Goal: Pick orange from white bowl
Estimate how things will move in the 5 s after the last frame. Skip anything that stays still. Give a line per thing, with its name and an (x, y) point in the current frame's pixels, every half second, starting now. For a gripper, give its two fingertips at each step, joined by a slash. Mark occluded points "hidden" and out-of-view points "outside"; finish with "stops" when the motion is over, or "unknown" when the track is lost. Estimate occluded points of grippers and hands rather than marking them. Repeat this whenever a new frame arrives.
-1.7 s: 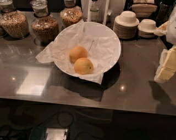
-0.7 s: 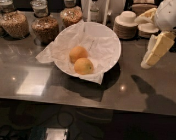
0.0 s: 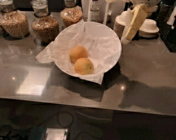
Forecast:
robot gripper: (107, 1)/(124, 43) (95, 0)/(108, 32) (93, 5)/(106, 34) (96, 13)/(110, 43) (93, 22)/(108, 53) (86, 31)/(102, 62) (80, 40)/(97, 72) (80, 48)/(91, 70) (81, 56)/(87, 68) (81, 53)/(90, 74) (81, 49)/(94, 76)

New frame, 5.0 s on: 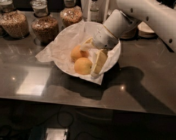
robot gripper: (81, 49)/(94, 76) (82, 48)/(91, 71) (82, 46)/(89, 65) (83, 38)/(89, 57) (84, 39)/(89, 57) (85, 44)/(89, 60) (85, 49)/(89, 63) (83, 48)/(86, 65) (81, 49)/(85, 66) (82, 51)/(86, 67) (85, 53)/(87, 69)

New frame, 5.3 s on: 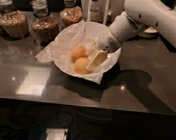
large orange: (84, 66) (83, 66) (83, 66) (82, 66) (81, 66) (81, 66) (81, 66) (80, 65) stops
small orange: (79, 54) (79, 54) (78, 54) (77, 54) (77, 54) stops
white bowl: (87, 50) (87, 50) (87, 50) (86, 50) (85, 50) (85, 50) (85, 49) stops
white paper liner: (80, 52) (80, 52) (80, 52) (79, 51) (78, 51) (78, 51) (78, 51) (77, 50) stops
robot gripper: (87, 54)/(88, 70) (87, 56)/(88, 72) (84, 58)/(86, 73) (82, 58)/(83, 73) (81, 58)/(82, 73) (81, 58)/(82, 72) (81, 58)/(82, 72) (81, 56)/(83, 73) (82, 54)/(85, 74) (82, 56)/(84, 75) (82, 58)/(83, 72)

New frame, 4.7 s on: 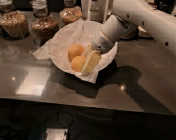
robot gripper: (82, 56)/(84, 74) (81, 58)/(82, 71) (81, 59)/(82, 69) (80, 57)/(81, 63) (80, 54)/(82, 57) (81, 49)/(83, 52) (82, 37)/(84, 40) (81, 39)/(84, 50) (81, 49)/(84, 59) (81, 48)/(84, 64) (81, 46)/(85, 69)

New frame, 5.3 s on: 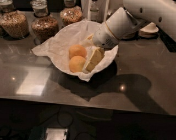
large orange: (78, 64) (78, 64) (78, 64) (78, 64) (78, 64) (78, 64) (77, 64) (76, 63) (75, 63) stops
small orange: (78, 53) (78, 53) (78, 53) (78, 53) (77, 53) (77, 53) (77, 52) (75, 51) (74, 51) stops
white bowl: (84, 48) (84, 48) (84, 48) (84, 48) (84, 48) (84, 48) (83, 48) (82, 48) (81, 48) stops
white paper liner: (78, 48) (78, 48) (78, 48) (78, 48) (78, 48) (77, 48) (77, 47) (75, 47) (74, 46) stops
robot gripper: (81, 45)/(86, 72) (80, 50)/(81, 65) (81, 51)/(81, 66) (84, 50)/(82, 69) (84, 53)/(82, 69) (84, 55)/(82, 69) (83, 56)/(80, 69) (81, 56)/(78, 70) (79, 57)/(76, 70) stops

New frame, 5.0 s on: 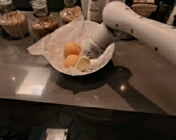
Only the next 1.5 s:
large orange: (73, 63) (80, 58) (93, 48) (98, 49)
small orange: (73, 50) (75, 53) (75, 55) (75, 55)
robot gripper: (78, 57)/(76, 70) (83, 51)/(81, 69) (95, 41)/(95, 61) (100, 36)/(101, 64)

